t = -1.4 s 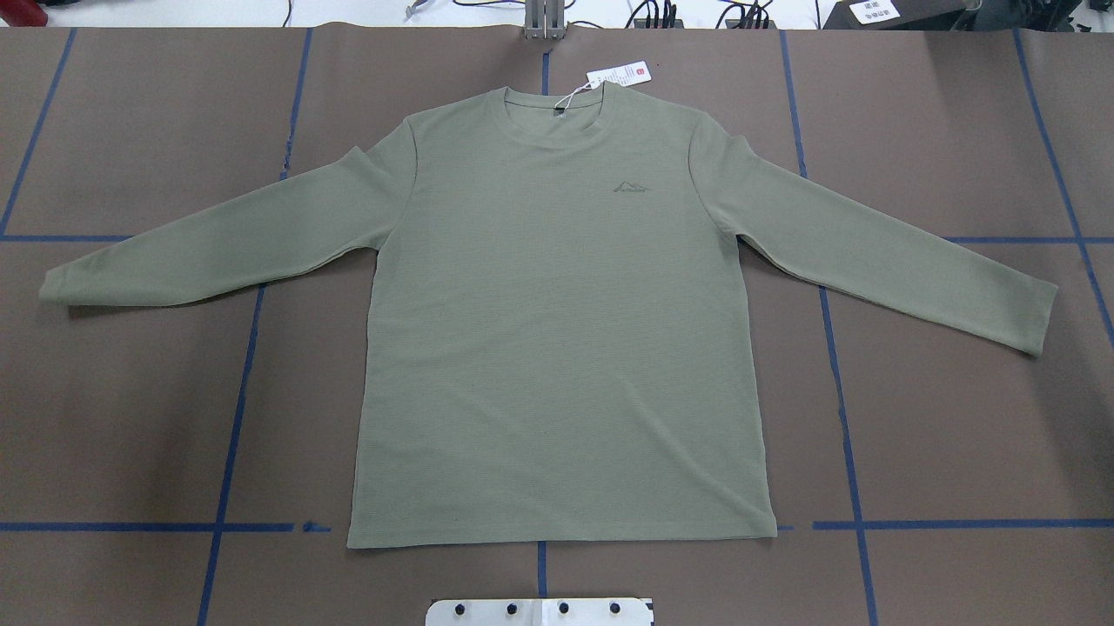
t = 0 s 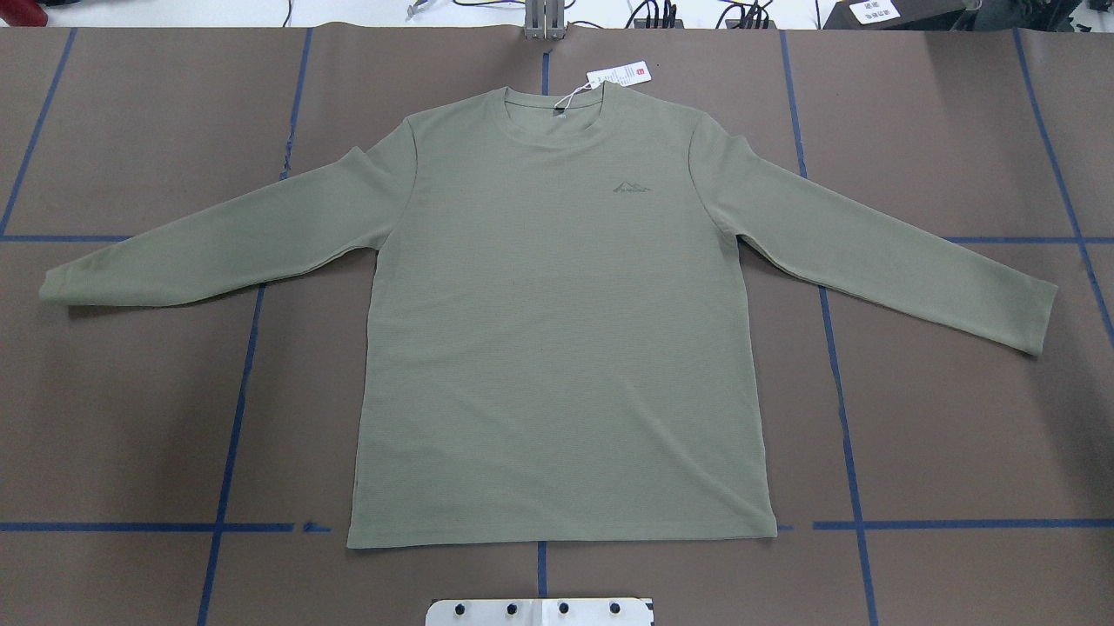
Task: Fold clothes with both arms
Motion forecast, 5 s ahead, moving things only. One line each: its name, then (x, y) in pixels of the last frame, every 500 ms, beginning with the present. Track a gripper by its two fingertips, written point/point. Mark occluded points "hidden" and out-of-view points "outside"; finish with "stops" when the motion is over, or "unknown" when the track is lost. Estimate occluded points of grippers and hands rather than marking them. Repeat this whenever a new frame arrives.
robot's right gripper: outside outside (1068, 300)/outside (1033, 306)/(1087, 299) (1022, 321)/(1076, 315) (1021, 324)/(1074, 317) (1026, 323)/(1058, 320) (1036, 320)/(1037, 319) (1016, 308)/(1017, 308) (937, 235)/(938, 235) (804, 137)/(806, 137)

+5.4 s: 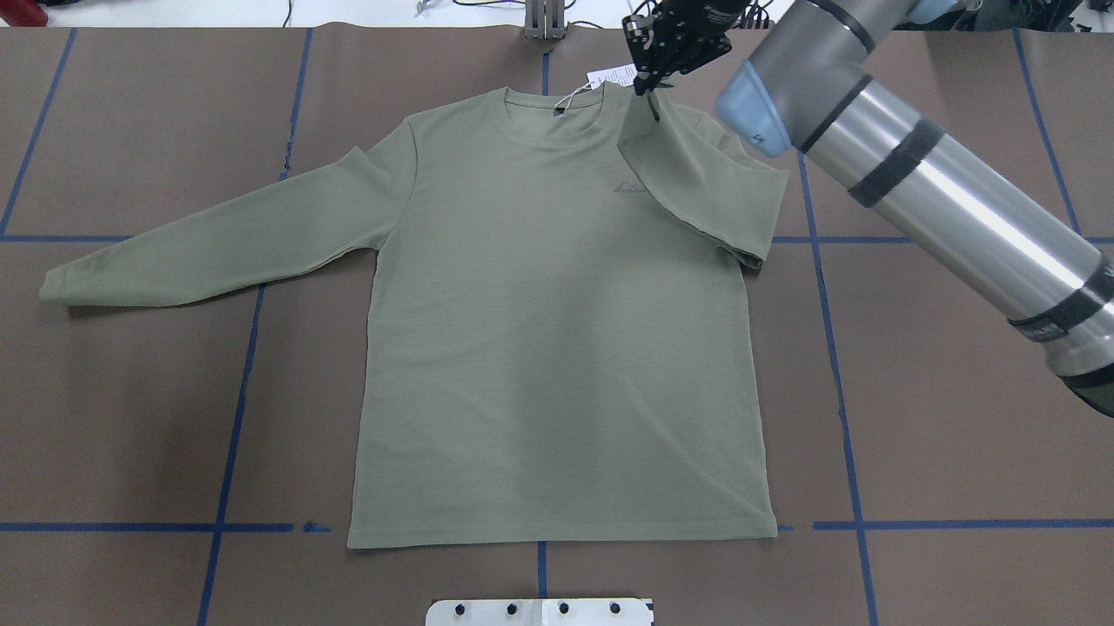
robot's left gripper: outside outside outside outside outside outside outside/(4, 232) outside/(58, 258) (13, 291)/(73, 276) (30, 297)/(87, 284) (40, 296)/(87, 285)
robot's right gripper: (636, 93)/(638, 93) (487, 155)/(490, 155) (449, 187)/(452, 187) (381, 212)/(397, 210) (320, 242)/(388, 235) (383, 205)/(458, 206) (587, 200)/(657, 198) (745, 198)/(811, 186) (776, 195)/(842, 183) stops

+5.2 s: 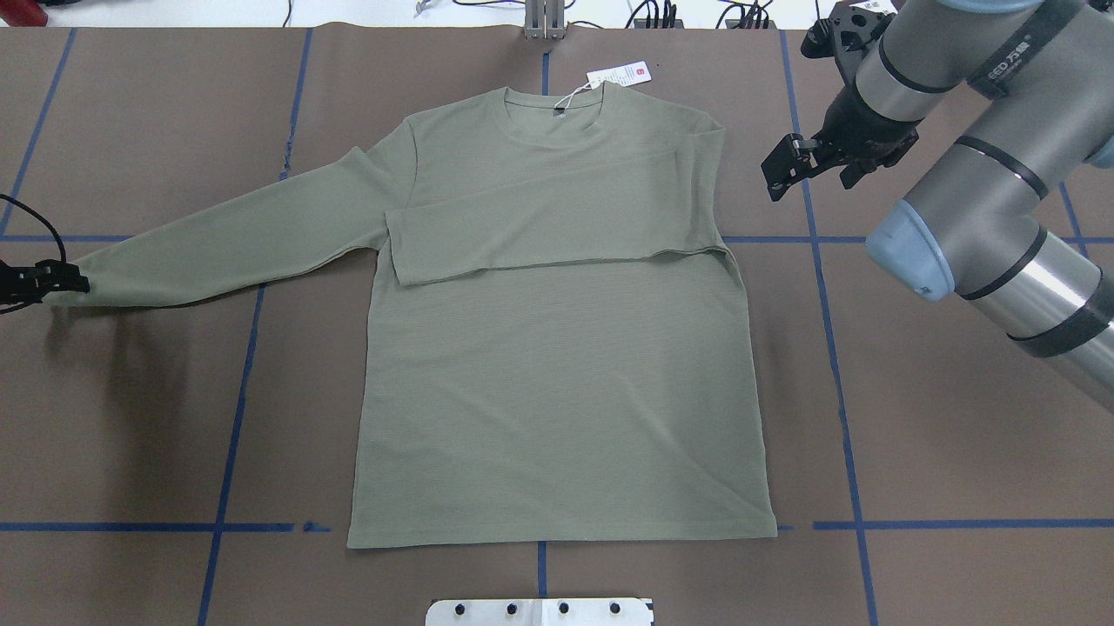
green long-sleeve shirt: (522, 318) (524, 318) (526, 318) (533, 317) (549, 321) (560, 325) stops
robot's left gripper: (42, 295)/(88, 284) (71, 286)/(71, 286) (105, 257)/(106, 257) (218, 175)/(219, 175) (403, 139)/(404, 139) (568, 167)/(569, 166) (644, 200)/(644, 200) (687, 241)/(688, 240) (681, 271)/(716, 239) (566, 272)/(622, 234) (439, 293)/(507, 267)
robot's right gripper: (773, 196)/(839, 184) (775, 200)/(841, 189) (795, 210)/(861, 199) (832, 218)/(898, 206) (867, 219)/(932, 206) (878, 223)/(944, 210) (884, 227)/(950, 214) (900, 225)/(966, 212) (905, 222)/(970, 210) (890, 225)/(957, 215) (822, 289)/(887, 288)

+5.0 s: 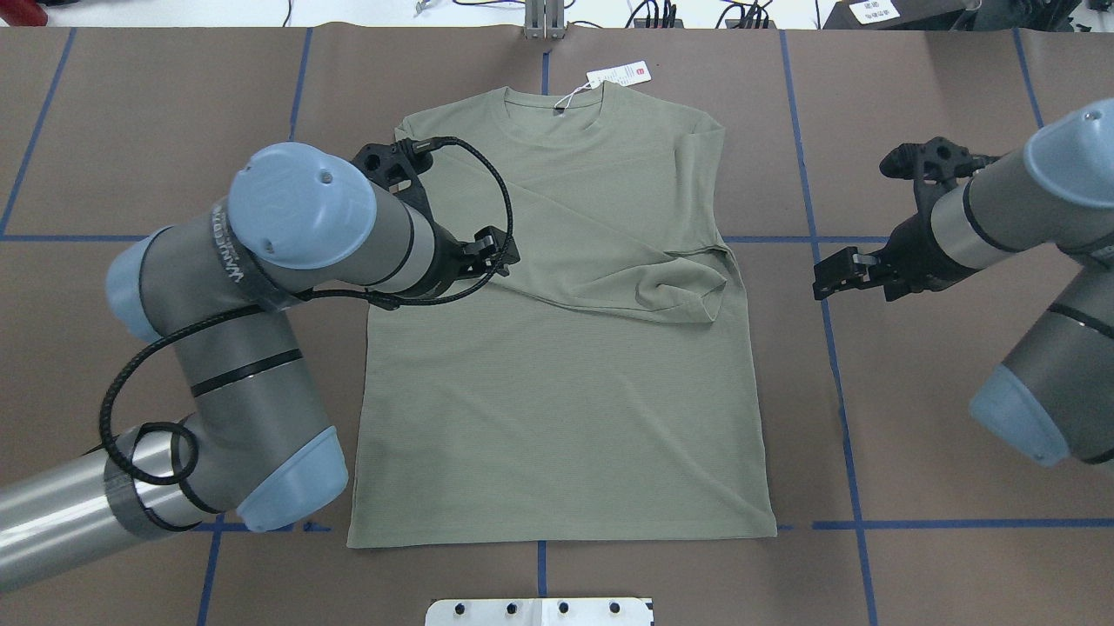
robot's left gripper: (434, 294)/(502, 269) (390, 303)/(463, 284) (391, 302)/(464, 284) (392, 302)/(466, 285) (392, 301)/(465, 284) (392, 301)/(465, 284) (386, 305)/(459, 287) (368, 396)/(437, 372) (339, 485)/(406, 460) (338, 518)/(396, 495) (343, 522)/(392, 502)
robot's right gripper: (817, 295)/(883, 296) (749, 405)/(815, 409) (723, 478)/(790, 480) (730, 498)/(794, 498) (731, 504)/(789, 505) (750, 511)/(760, 511) (749, 511)/(751, 511) (737, 507)/(739, 507) (733, 500)/(736, 500) (725, 496)/(727, 496) (725, 495)/(727, 495)

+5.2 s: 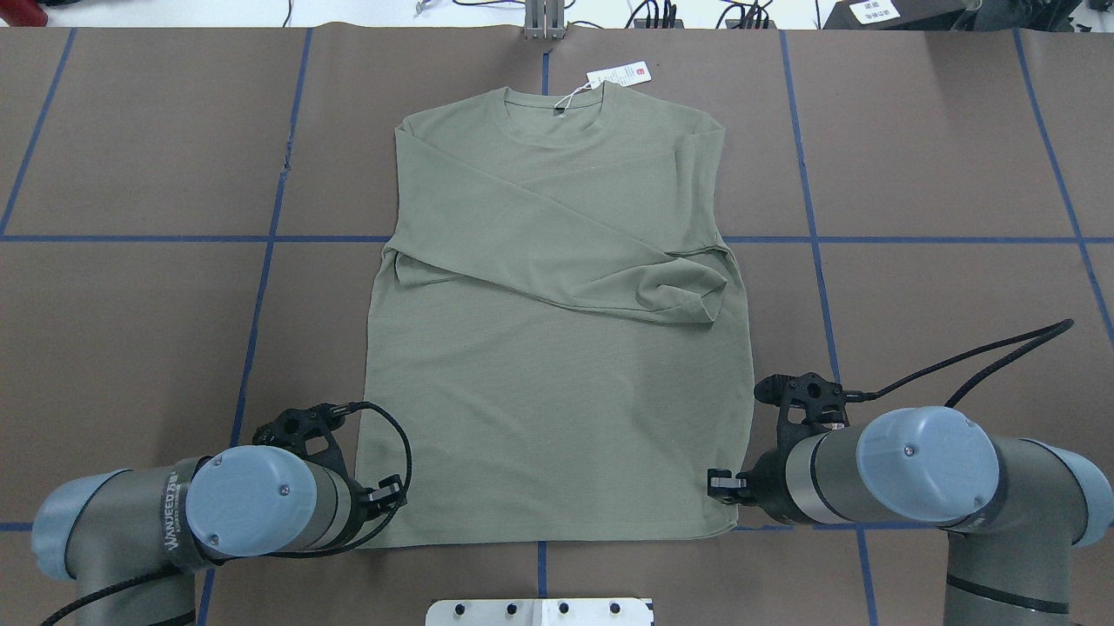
green long-sleeve shirt: (559, 327) (559, 327) (559, 327) (559, 327) (559, 327) (559, 327) (558, 328) (555, 359) (556, 368) (559, 359) (554, 327)
robot's left gripper: (342, 523)/(390, 504) (341, 527)/(384, 510) (345, 533)/(382, 519) (345, 533)/(379, 520) (346, 533)/(374, 522) (363, 528)/(365, 528) (350, 529)/(351, 529) (333, 575)/(335, 575) outside (334, 535)/(336, 534) (312, 380)/(314, 379)
robot's right gripper: (725, 494)/(727, 494) (727, 490)/(729, 490) (727, 487)/(730, 487) (729, 484)/(731, 485) (731, 483)/(733, 483) (732, 482)/(734, 483) (739, 483)/(741, 483) (770, 525)/(772, 525) (802, 576)/(804, 576) (784, 450)/(786, 451) (742, 317)/(745, 317)

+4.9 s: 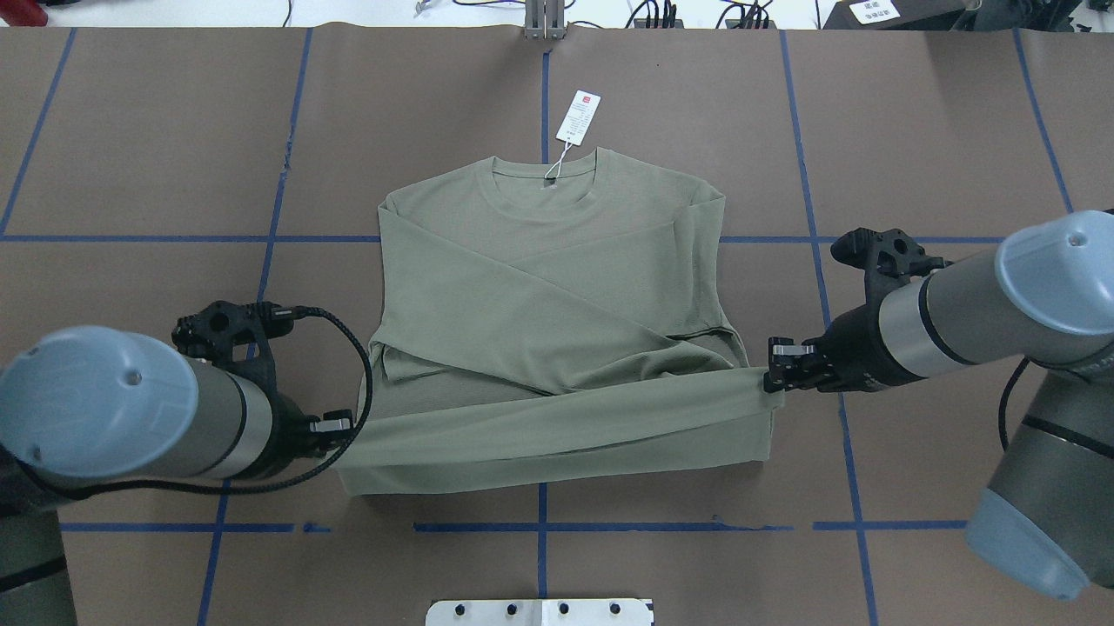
green long-sleeve shirt: (555, 334) (550, 304) (548, 286) (547, 278) stops
robot's left gripper: (313, 405)/(315, 405) (326, 306)/(328, 305) (336, 232)/(337, 232) (345, 203)/(347, 202) (350, 200)/(351, 200) (357, 197)/(359, 197) (358, 187)/(360, 186) (341, 181)/(368, 175) (325, 179)/(386, 166) (331, 172)/(394, 158) (330, 174)/(393, 160)
robot's right gripper: (752, 345)/(754, 346) (722, 226)/(724, 227) (712, 178)/(714, 179) (699, 169)/(701, 169) (703, 166)/(705, 167) (711, 162)/(713, 163) (709, 165)/(713, 166) (695, 162)/(723, 171) (681, 182)/(737, 200) (711, 279)/(768, 293) (713, 325)/(771, 335)

